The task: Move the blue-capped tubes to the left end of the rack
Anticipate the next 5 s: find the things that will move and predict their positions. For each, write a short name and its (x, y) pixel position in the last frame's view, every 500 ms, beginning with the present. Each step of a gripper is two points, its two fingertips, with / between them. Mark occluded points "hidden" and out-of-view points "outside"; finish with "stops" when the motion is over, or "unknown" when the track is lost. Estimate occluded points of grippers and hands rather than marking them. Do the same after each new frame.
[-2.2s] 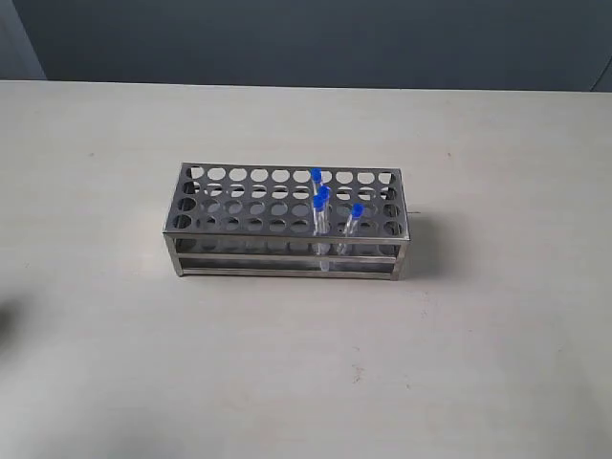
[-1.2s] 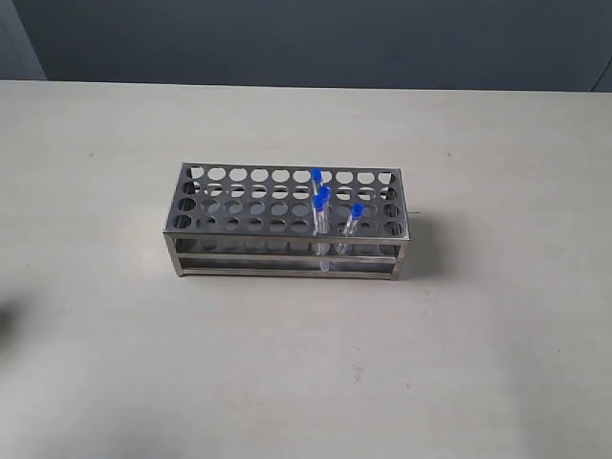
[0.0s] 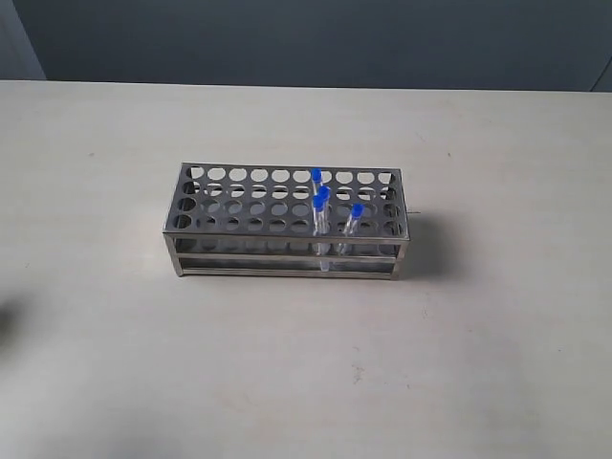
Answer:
blue-capped clear tube: (350, 229) (350, 229) (350, 229) (351, 228) (354, 215) (320, 176) (229, 113) (200, 130) (197, 158) (196, 175) (198, 192)
robot's right gripper: outside (384, 133)/(385, 133) (342, 178)/(373, 161) (333, 214)/(362, 197) (339, 209)/(361, 198) (361, 140)/(372, 132) (243, 49)/(254, 40) (186, 116)/(195, 108) (180, 127)/(188, 118) (179, 154)/(187, 146) (165, 173)/(185, 151)

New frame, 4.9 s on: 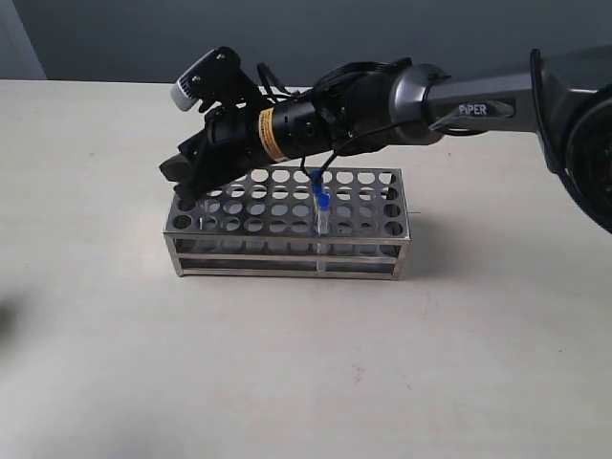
robot's right gripper: (165, 172)/(185, 151) (195, 38)/(221, 17) (278, 114)/(295, 96) (391, 125)/(417, 112) (348, 184)/(377, 169) (318, 202)/(355, 175) (311, 199)/(324, 189) (309, 206)/(321, 195) (314, 198)/(323, 189) stops

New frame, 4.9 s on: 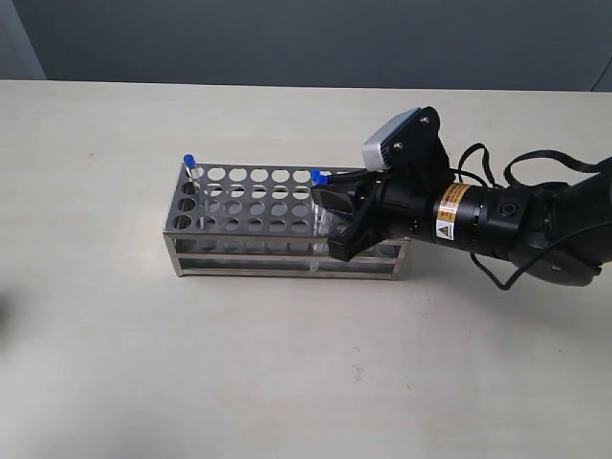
blue-capped clear tube: (320, 213) (319, 200) (317, 187) (314, 173) (256, 143) (225, 149) (205, 164) (191, 177) (189, 185) (190, 203) (190, 203)
robot's right gripper: (313, 196)/(322, 187) (313, 191)/(322, 183) (311, 162)/(321, 154) (312, 139)/(322, 131) (260, 115)/(269, 105) (189, 115)/(198, 106) (179, 124)/(188, 116) (176, 159)/(184, 152) (173, 167)/(184, 156) (167, 163)/(188, 139) (278, 134)/(288, 115)

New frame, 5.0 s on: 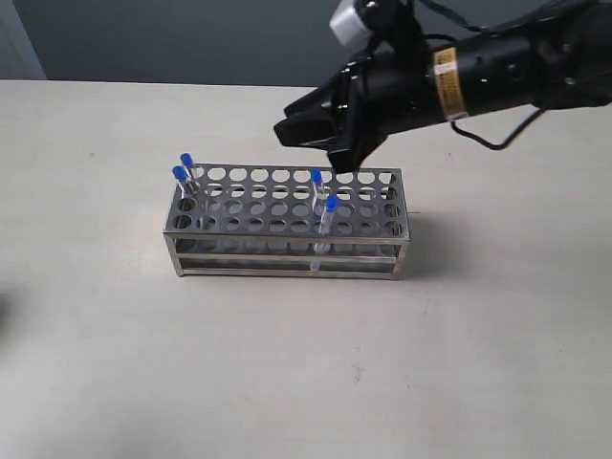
blue-capped clear tube: (323, 234) (323, 234) (323, 234) (323, 234) (323, 234) (320, 233) (320, 231) (321, 218) (322, 196) (310, 158) (235, 158)
robot's right gripper: (278, 134)/(288, 115) (380, 127)/(402, 114) (338, 178)/(377, 151) (320, 187)/(354, 161) (312, 201)/(344, 175) (296, 204)/(319, 186) (297, 196)/(302, 191) (295, 183)/(300, 178) (295, 155)/(301, 149) (277, 119)/(283, 112) (188, 119)/(193, 110)

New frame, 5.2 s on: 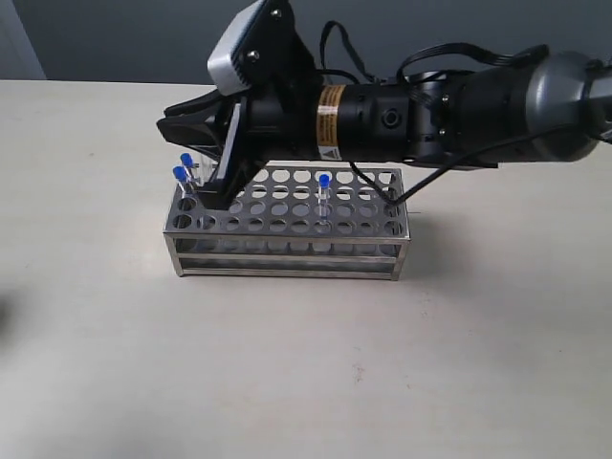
blue-capped clear tube: (206, 159) (198, 169) (192, 186) (187, 208) (188, 214) (188, 220) stops
blue-capped clear tube: (323, 204) (323, 204) (323, 204) (323, 204) (323, 204) (323, 204) (323, 204) (323, 204) (324, 190) (321, 162) (230, 164)
robot's right gripper: (164, 126)/(169, 118) (151, 130)/(156, 123) (152, 148)/(157, 141) (131, 175)/(135, 169) (130, 184)/(139, 171) (129, 171)/(149, 137) (292, 126)/(316, 102) (301, 176)/(324, 155) (310, 182)/(317, 176) (310, 129)/(318, 122) (198, 117)/(206, 107)

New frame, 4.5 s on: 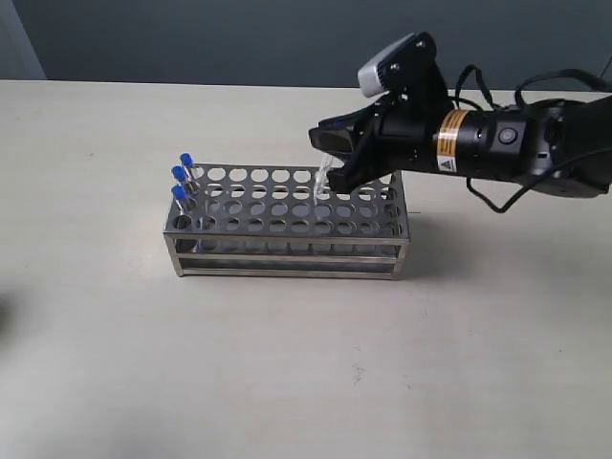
blue-capped clear tube: (327, 162) (236, 164) (187, 180) (183, 199) (186, 219) (187, 232) stops
robot's right gripper: (311, 133)/(318, 126) (205, 113)/(213, 103) (162, 171)/(169, 161) (156, 178)/(163, 169) (164, 190)/(171, 180) (154, 201)/(178, 170) outside outside outside outside outside

